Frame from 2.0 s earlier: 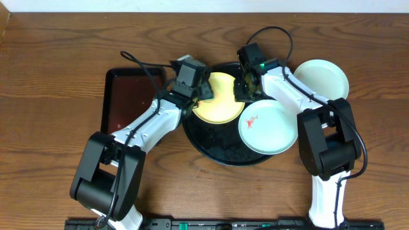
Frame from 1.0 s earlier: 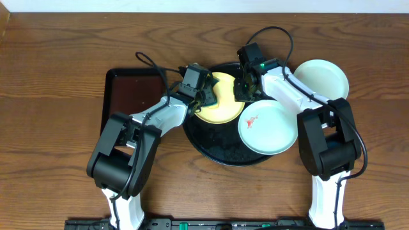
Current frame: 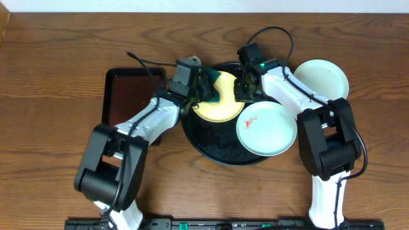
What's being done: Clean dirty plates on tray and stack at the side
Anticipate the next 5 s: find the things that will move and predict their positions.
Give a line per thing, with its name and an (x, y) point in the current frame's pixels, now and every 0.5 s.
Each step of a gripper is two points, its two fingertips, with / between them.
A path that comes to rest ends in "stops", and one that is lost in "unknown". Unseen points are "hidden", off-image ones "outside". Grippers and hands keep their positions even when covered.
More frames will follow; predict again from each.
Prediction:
yellow plate: (217, 96) (217, 96) (217, 96) (217, 96) (220, 84) (223, 73) (226, 61) (233, 58) (239, 54) (274, 47) (317, 60)
green and yellow sponge: (210, 86) (214, 98) (199, 93) (175, 96) (161, 97) (146, 98) (132, 98) stops
robot's left gripper: (208, 87)/(211, 87) (208, 100)/(211, 99) (191, 91)/(194, 91) (162, 68)/(164, 67) (123, 90)/(125, 88) (123, 93)/(125, 92) (125, 98)/(128, 97) stops
robot's right gripper: (245, 97)/(245, 97) (245, 97)/(245, 97) (245, 97)/(245, 97) (245, 97)/(245, 97) (251, 77)/(251, 77) (253, 43)/(253, 43) (234, 43)/(234, 43) (239, 42)/(239, 42) (263, 49)/(263, 49) (301, 49)/(301, 49) (367, 71)/(367, 71)

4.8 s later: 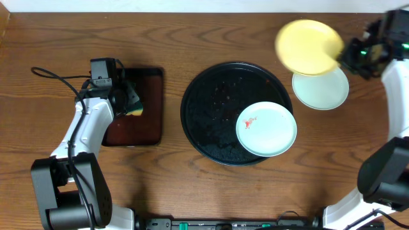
yellow plate: (309, 47) (330, 79) (318, 83) stops
pale green plate: (267, 128) (267, 128) (267, 128) (267, 128) (267, 128) (263, 124) (248, 102) (236, 101) (233, 106) stops
green and yellow sponge: (132, 99) (132, 99) (132, 99) (132, 99) (132, 99) (132, 99) (132, 98) (161, 92) (208, 94) (222, 104) (218, 95)
robot's left gripper: (125, 100)/(128, 99) (125, 100)/(128, 99) (125, 100)/(128, 99) (125, 100)/(128, 98) (125, 100)/(128, 98) (125, 100)/(128, 98) (125, 100)/(128, 98) (145, 89)/(147, 88) (218, 86)/(221, 86) (217, 105)/(219, 105) (195, 87)/(197, 87)
robot's right gripper: (342, 59)/(342, 59) (357, 88)/(358, 89) (320, 85)/(333, 95) (283, 114)/(300, 122) (284, 141)/(300, 151) (282, 143)/(291, 148) (285, 136)/(285, 136) (258, 109)/(258, 109) (259, 106)/(259, 106) (258, 108)/(258, 108) (258, 109)/(258, 109)

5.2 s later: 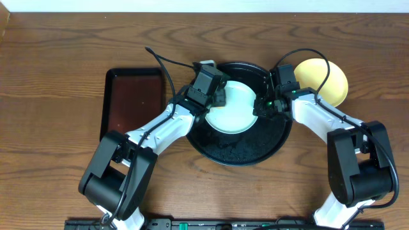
green and yellow sponge: (217, 91) (226, 93) (220, 87) (217, 83) (236, 94) (234, 94) (211, 83) (224, 84) (233, 84) (238, 81) (230, 75)
robot's left gripper: (215, 89)/(218, 89) (223, 107)/(225, 106) (203, 97)/(205, 97) (221, 82)/(224, 82) (235, 96)/(237, 95) (229, 94)/(231, 94) (204, 82)/(207, 81) (212, 81)/(215, 81) (240, 81)/(242, 81) (238, 81)/(240, 81) (226, 71)/(229, 71)

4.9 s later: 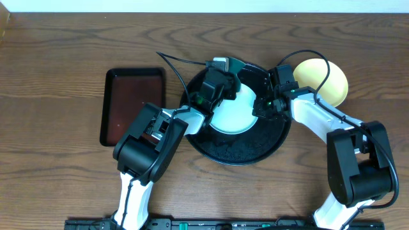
pale green plate: (231, 107) (231, 107) (233, 105) (235, 100) (237, 102) (243, 99) (254, 96) (269, 95) (274, 94) (266, 88) (259, 83)
green and yellow sponge: (234, 75) (206, 77) (168, 107) (134, 114) (116, 118) (129, 109) (140, 106) (144, 111) stops
robot's left gripper: (229, 74)/(231, 74) (196, 61)/(199, 61) (158, 104)/(161, 103) (124, 114)/(127, 113) (108, 121)/(110, 119) (118, 106)/(120, 104) (134, 109)/(144, 102) (129, 105)/(144, 95) (113, 97)/(131, 85) (104, 99)/(124, 85) (104, 99)/(124, 85)
robot's right gripper: (258, 111)/(258, 111) (258, 112)/(258, 112) (260, 108)/(260, 108) (262, 102)/(262, 102) (264, 103)/(264, 103) (267, 97)/(267, 97) (284, 97)/(284, 97) (301, 93)/(301, 93) (297, 87)/(297, 87) (274, 58)/(274, 58) (274, 55)/(274, 55)

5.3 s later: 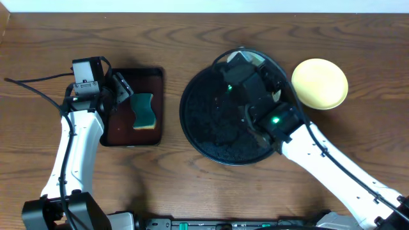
pale green plate: (254, 79) (264, 53) (291, 59) (323, 72) (331, 80) (320, 83) stops
robot's right gripper: (267, 63)/(267, 63) (278, 56)/(278, 56) (318, 57)/(318, 57) (381, 76)/(381, 76) (353, 88)/(360, 93) (331, 81)/(344, 90) (279, 67)/(305, 71) (248, 101)/(279, 97) (270, 102)/(303, 99) (290, 122)/(323, 117) (299, 130)/(335, 126)

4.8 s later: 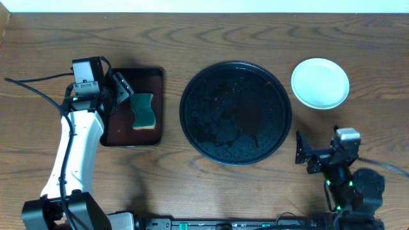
robot's left gripper: (104, 99)/(124, 85) (104, 99)/(124, 85) (104, 99)/(124, 85) (104, 99)/(124, 85) (104, 99)/(124, 85) (101, 100)/(126, 84) (104, 112)/(133, 99) (109, 122)/(140, 117) (108, 131)/(141, 128) (105, 132)/(139, 130) (103, 133)/(138, 131)

